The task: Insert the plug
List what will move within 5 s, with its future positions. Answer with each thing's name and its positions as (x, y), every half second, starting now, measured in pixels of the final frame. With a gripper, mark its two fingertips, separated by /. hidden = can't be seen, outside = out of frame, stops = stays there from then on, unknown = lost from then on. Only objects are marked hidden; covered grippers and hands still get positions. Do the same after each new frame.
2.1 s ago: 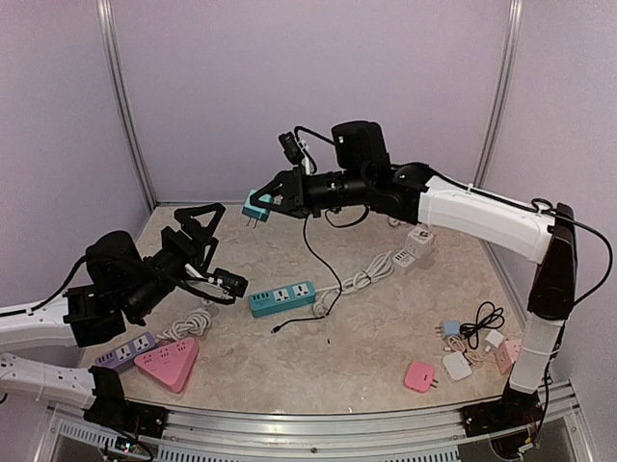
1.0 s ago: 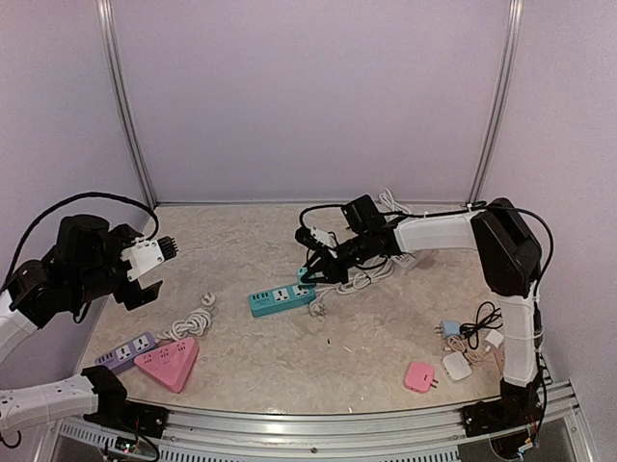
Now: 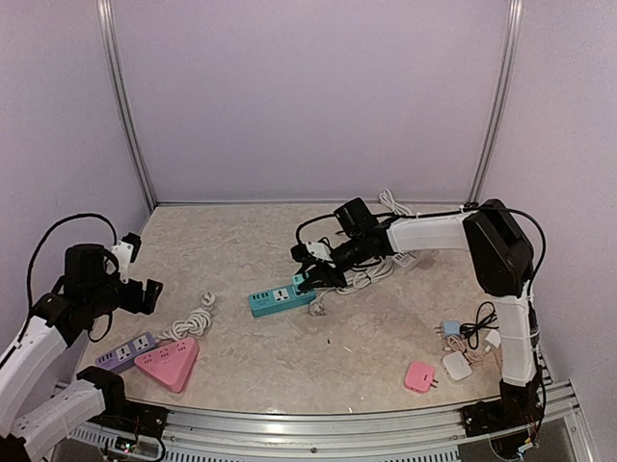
teal charger with black cable: (303, 283) (298, 297) (293, 307) (310, 291) (335, 303) (319, 324) (307, 342) (311, 340) (310, 337) (310, 341) (305, 344)
teal power strip: (281, 298) (281, 318) (279, 335) (280, 335) (286, 340) (289, 352) (289, 352) (287, 351) (287, 351) (287, 351) (281, 351)
robot's right gripper: (300, 288)/(298, 280) (297, 292)/(295, 284) (290, 315)/(289, 307) (306, 289)/(309, 284) (335, 309)/(340, 304) (308, 324)/(312, 317) (305, 349)/(304, 340) (309, 342)/(308, 333) (308, 339)/(307, 330) (310, 346)/(309, 337) (301, 350)/(300, 341)

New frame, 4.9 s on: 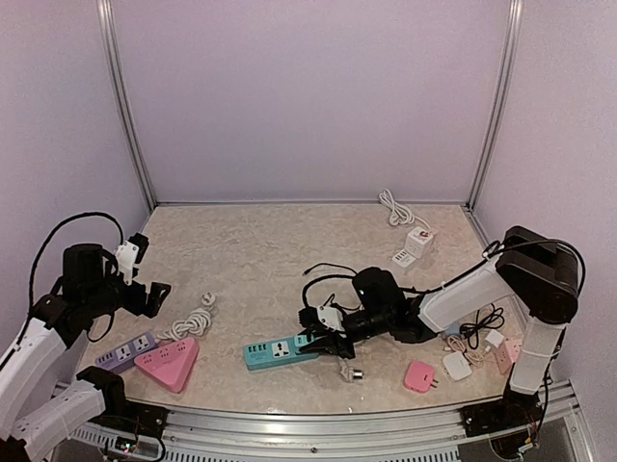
light blue charger with coiled black cable: (450, 328) (450, 328) (450, 328) (450, 328) (450, 328) (445, 331) (431, 322) (424, 312) stops
robot's left gripper: (137, 271)/(169, 288) (137, 270)/(169, 287) (136, 266)/(169, 284) (112, 262)/(147, 271) (106, 265)/(142, 271) (104, 264)/(139, 269) (102, 264)/(137, 268) stops
robot's right gripper: (303, 352)/(301, 342) (312, 358)/(311, 330) (331, 307)/(347, 283) (454, 259)/(489, 272) (483, 297)/(503, 309) (473, 308)/(481, 314) (413, 262)/(427, 267) (419, 279)/(448, 283) (413, 301)/(437, 304) (414, 294)/(439, 294) (415, 306)/(437, 306)

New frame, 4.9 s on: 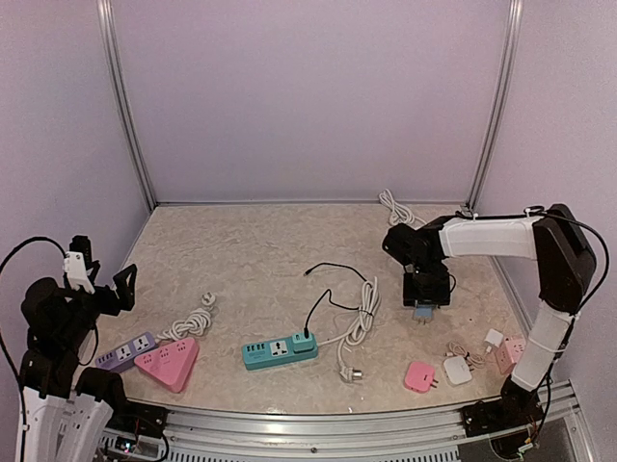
light blue charger with coiled black cable: (422, 312) (422, 312) hidden hidden hidden (200, 142) (193, 138) (171, 171) (193, 223) (198, 244) (200, 251)
robot's left gripper: (98, 263)/(134, 267) (98, 263)/(134, 267) (100, 260)/(136, 265) (124, 161)/(159, 202) (190, 140)/(218, 182) (193, 134)/(211, 155) (190, 136)/(200, 148) (170, 167)/(179, 183) (194, 217)/(201, 234) (197, 231)/(204, 247) (198, 240)/(204, 255)
robot's right gripper: (415, 303)/(438, 303) (416, 309)/(430, 312) (388, 211)/(405, 215) (259, 128)/(275, 133) (199, 129)/(210, 134) (192, 136)/(202, 141) (187, 132)/(200, 139) (241, 167)/(258, 151) (192, 169)/(220, 154) (190, 199)/(221, 180) (226, 159)/(266, 145)

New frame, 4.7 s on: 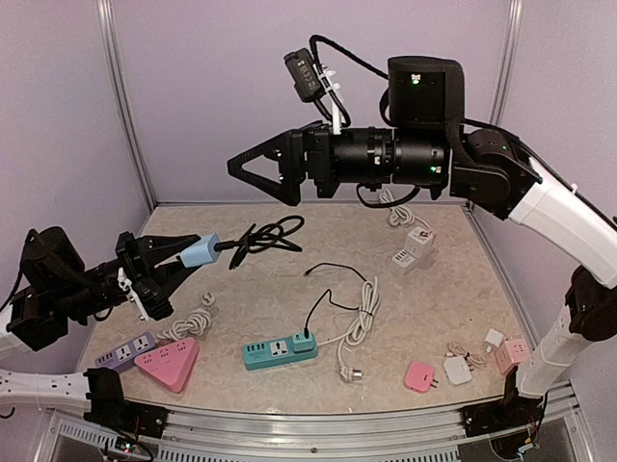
light blue charger with coiled black cable: (200, 251) (200, 250) (200, 249) (200, 248) (201, 248) (217, 257) (241, 271) (245, 263) (247, 255) (218, 250) (197, 246)
robot's left gripper: (197, 240)/(203, 255) (198, 238)/(205, 253) (202, 240)/(209, 256) (201, 236)/(208, 252) (199, 235)/(206, 251) (202, 232)/(216, 273) (226, 246)/(235, 287) (236, 241)/(246, 273) (247, 251)/(250, 263) (224, 242)/(226, 258) (198, 235)/(200, 255)
robot's right gripper: (231, 165)/(265, 149) (200, 229)/(235, 204) (203, 264)/(226, 239) (198, 253)/(212, 237) (194, 253)/(209, 238) (210, 261)/(231, 254) (227, 259)/(252, 257) (236, 246)/(261, 246) (237, 243)/(262, 241) (330, 149)/(350, 117) (239, 252)/(254, 184)

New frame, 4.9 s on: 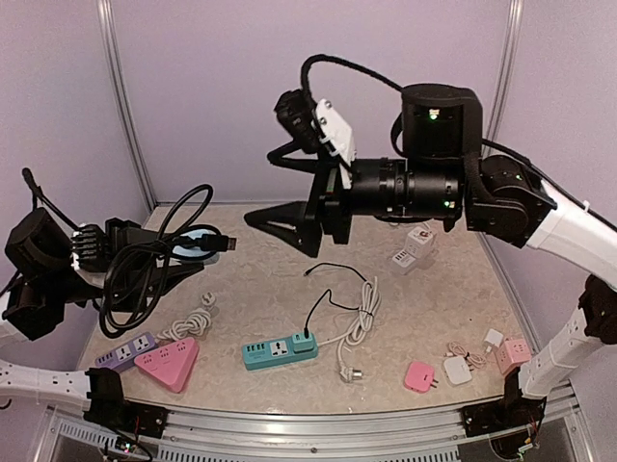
light blue charger with coiled black cable: (196, 246) (203, 244) (209, 241) (215, 240) (213, 248) (262, 293) (271, 331) (273, 340) (270, 341) (266, 312) (264, 315)
robot's left gripper: (196, 238)/(199, 259) (210, 237)/(211, 255) (219, 240)/(220, 256) (219, 236)/(222, 252) (218, 232)/(223, 271) (189, 245)/(207, 291) (186, 262)/(204, 293) (201, 280)/(216, 310) (203, 281)/(218, 312) (217, 300)/(224, 338) (244, 301)/(246, 336)
robot's right gripper: (249, 216)/(271, 157) (218, 234)/(229, 167) (206, 247)/(210, 210) (214, 248)/(217, 224) (214, 252)/(217, 233) (259, 298)/(261, 286) (266, 335)/(267, 325) (270, 342)/(271, 332) (267, 346)/(267, 335) (262, 316)/(264, 304) (262, 320)/(263, 307)

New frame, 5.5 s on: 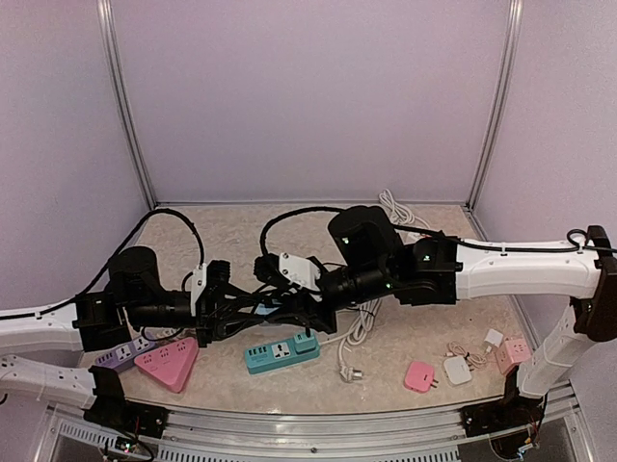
teal charger with black cable: (306, 343) (306, 343) (306, 343) (306, 343) (306, 343) (305, 341) (310, 338) (322, 336) (328, 333) (325, 329) (325, 329)
teal power strip: (281, 354) (281, 354) (281, 354) (281, 354) (281, 354) (281, 353) (287, 348) (299, 342) (306, 339) (301, 337) (301, 337)
light blue charger with coiled black cable: (270, 313) (275, 312) (273, 315) (275, 332) (279, 345) (280, 344) (286, 341) (298, 338) (305, 335) stops
robot's left gripper: (261, 301)/(263, 317) (263, 306)/(264, 315) (260, 307)/(263, 316) (262, 339)/(264, 346) (271, 337)/(274, 344) (275, 340)/(278, 347) (271, 335)/(274, 342) (292, 332)/(293, 340) (293, 328)/(297, 357) (268, 326)/(273, 368) (206, 262)/(224, 302)
robot's right gripper: (267, 319)/(267, 305) (271, 326)/(272, 301) (295, 312)/(315, 269) (322, 316)/(348, 291) (321, 321)/(345, 295) (324, 323)/(349, 296) (322, 334)/(341, 304) (328, 332)/(343, 302) (332, 324)/(349, 292) (332, 304)/(352, 274) (282, 255)/(307, 225)

